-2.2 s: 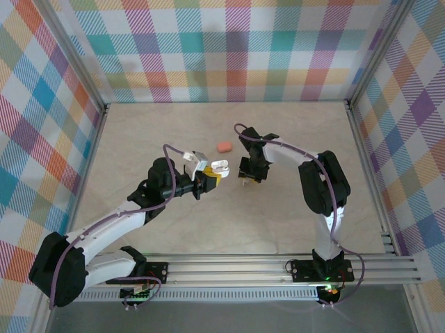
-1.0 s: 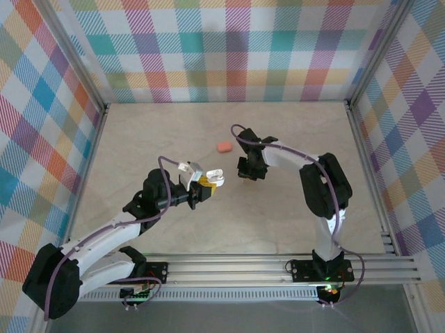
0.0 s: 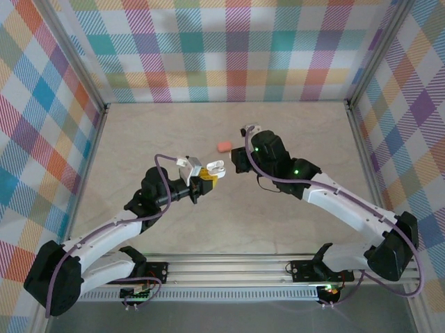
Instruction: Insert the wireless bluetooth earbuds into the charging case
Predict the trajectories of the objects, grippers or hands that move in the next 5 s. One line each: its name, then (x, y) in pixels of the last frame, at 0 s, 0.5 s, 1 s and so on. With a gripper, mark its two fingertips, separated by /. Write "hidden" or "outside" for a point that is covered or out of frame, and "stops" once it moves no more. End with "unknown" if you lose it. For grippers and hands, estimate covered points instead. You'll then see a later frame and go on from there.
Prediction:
white charging case: (216, 169) (215, 161) (215, 161) (214, 160) (213, 159) (211, 159) (207, 161) (205, 175) (203, 183) (199, 184) (195, 183)
white earbud: (231, 155) (220, 157) (213, 159) hidden hidden hidden (207, 162) (207, 176) (204, 183) hidden hidden
robot's left gripper: (214, 174)/(217, 177) (215, 166)/(217, 168) (215, 166)/(217, 168) (214, 165)/(217, 168) (214, 165)/(216, 168) (211, 163)/(214, 166) (206, 166)/(208, 169) (204, 180)/(206, 183) (201, 187)/(203, 190) (197, 187)/(199, 190) (193, 186)/(196, 189)
robot's right gripper: (233, 152)/(235, 151) (222, 153)/(223, 152) (215, 155)/(216, 155) (212, 159)/(214, 158) (211, 163)/(215, 160) (209, 162)/(218, 156) (214, 144)/(226, 138) (215, 143)/(223, 142) (198, 159)/(202, 159) (195, 172)/(198, 173) (197, 175)/(199, 175)

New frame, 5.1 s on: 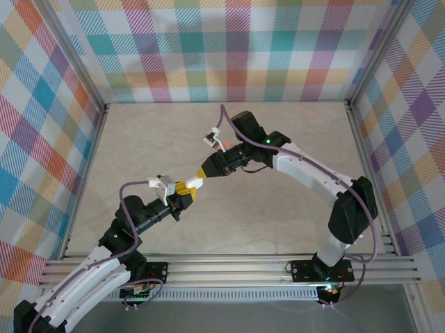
white charging case: (194, 183) (197, 177) (207, 172) (218, 164) (232, 150) (264, 158) (272, 156) stops
robot's left gripper: (192, 185)/(195, 188) (193, 179)/(196, 181) (206, 175)/(207, 177) (210, 174)/(211, 176) (189, 163)/(206, 172) (172, 171)/(196, 176) (169, 178)/(192, 183) (168, 160)/(192, 164) (157, 161)/(181, 165) (148, 165)/(172, 167) (144, 167)/(167, 167)
robot's right gripper: (198, 176)/(200, 176) (216, 174)/(220, 169) (218, 177)/(218, 167) (214, 176)/(214, 172) (227, 160)/(228, 158) (268, 158)/(271, 159) (270, 154)/(279, 158) (281, 143)/(296, 146) (297, 158)/(323, 158) (295, 167)/(319, 167) (296, 156)/(319, 157)

